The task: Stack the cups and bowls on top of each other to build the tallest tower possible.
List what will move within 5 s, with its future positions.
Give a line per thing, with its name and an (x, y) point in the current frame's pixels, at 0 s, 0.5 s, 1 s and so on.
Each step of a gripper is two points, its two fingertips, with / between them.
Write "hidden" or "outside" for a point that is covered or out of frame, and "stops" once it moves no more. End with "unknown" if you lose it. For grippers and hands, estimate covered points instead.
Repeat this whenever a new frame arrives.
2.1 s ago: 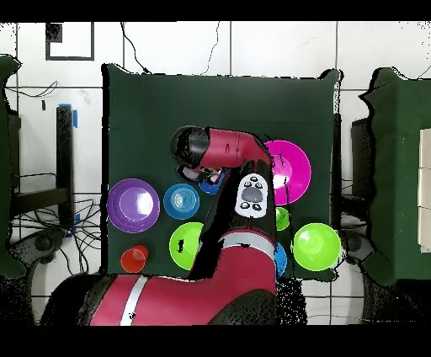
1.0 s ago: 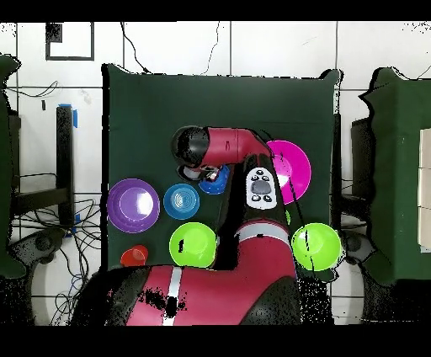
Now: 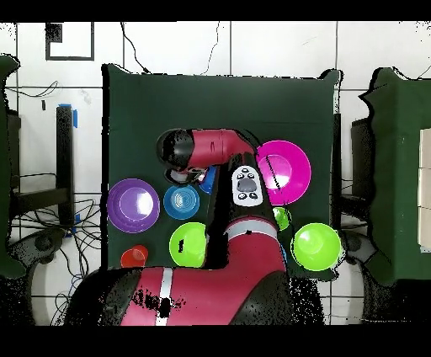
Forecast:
purple bowl: (133, 205) (133, 205) (133, 205) (133, 205) (133, 205) (136, 208) (140, 212) stops
gripper: (188, 177)/(199, 181) (175, 187)/(187, 191) (163, 199)/(175, 202) (151, 207)/(162, 210) (143, 211)/(154, 216) (144, 214)/(155, 218) (149, 216)/(160, 220) (148, 216)/(159, 221) (146, 212)/(157, 217) (148, 202)/(159, 208) (157, 195)/(168, 202)

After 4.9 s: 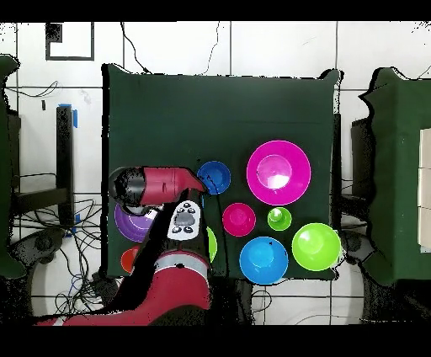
gripper: (152, 199)/(163, 205) (159, 195)/(170, 201) (161, 200)/(172, 207) (161, 209)/(172, 216) (164, 213)/(174, 220) (167, 215)/(177, 222) (167, 219)/(177, 225) (166, 219)/(176, 225) (160, 217)/(170, 224) (152, 213)/(163, 220) (150, 214)/(160, 220)

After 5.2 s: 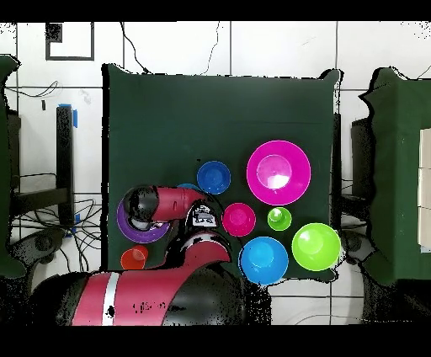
purple bowl: (143, 216) (143, 216) (143, 216) (142, 216) (142, 217) (141, 217) (138, 213) (135, 204) (136, 193) (138, 190) (137, 189)
gripper: (150, 214)/(160, 220) (150, 214)/(160, 220) (149, 214)/(159, 220) (147, 214)/(158, 220) (145, 214)/(156, 219) (144, 216)/(156, 219) (143, 214)/(155, 216) (137, 198)/(149, 199) (130, 176)/(143, 176) (130, 171)/(142, 171) (136, 174)/(149, 173)

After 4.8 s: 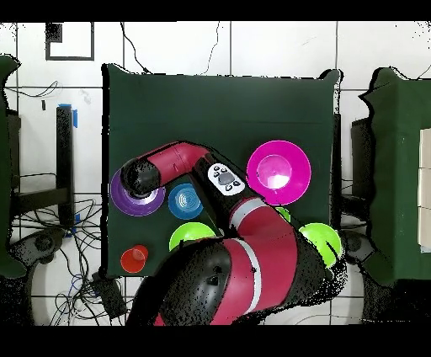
gripper: (133, 173)/(146, 172) (140, 176)/(153, 175) (141, 176)/(154, 176) (146, 178)/(159, 178) (153, 183)/(165, 183) (158, 185)/(171, 185) (161, 185)/(173, 185) (158, 188)/(170, 188) (156, 188)/(168, 188) (156, 187)/(159, 187) (152, 186)/(156, 186)

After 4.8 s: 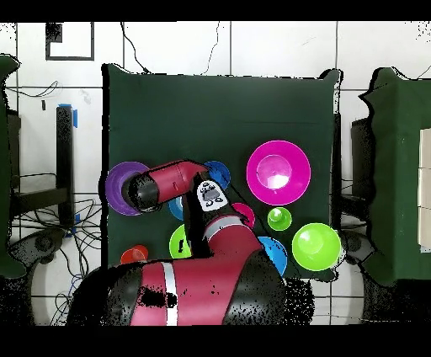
purple bowl: (131, 189) (129, 187) (136, 179) (143, 174) (151, 173) (155, 170) (155, 167) (155, 163) (161, 167) (165, 170) (166, 170)
gripper: (153, 187)/(157, 187) (152, 183)/(154, 184) (154, 180)/(154, 180) (163, 181)/(163, 181) (172, 178)/(172, 178) (179, 178)/(179, 178) (178, 177)/(178, 177) (178, 173)/(178, 173) (183, 177)/(183, 177) (188, 181)/(188, 181) (187, 177)/(187, 177)

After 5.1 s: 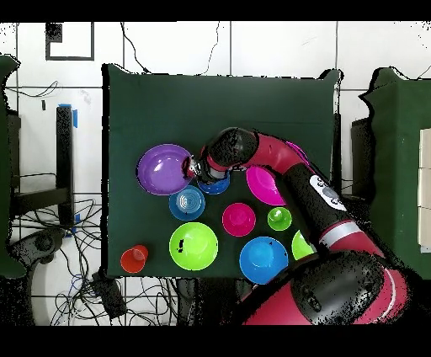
purple bowl: (165, 170) (155, 161) (153, 151) (156, 144) (167, 141) (180, 137) (195, 132) (209, 129) (225, 126) (236, 129) (245, 133)
gripper: (187, 177)/(187, 177) (179, 169)/(179, 169) (178, 155)/(178, 155) (183, 144)/(183, 144) (192, 142)/(192, 142) (204, 137)/(204, 137) (218, 133)/(218, 133) (236, 128)/(236, 128) (250, 124)/(250, 124) (261, 128)/(261, 128) (270, 132)/(270, 132)

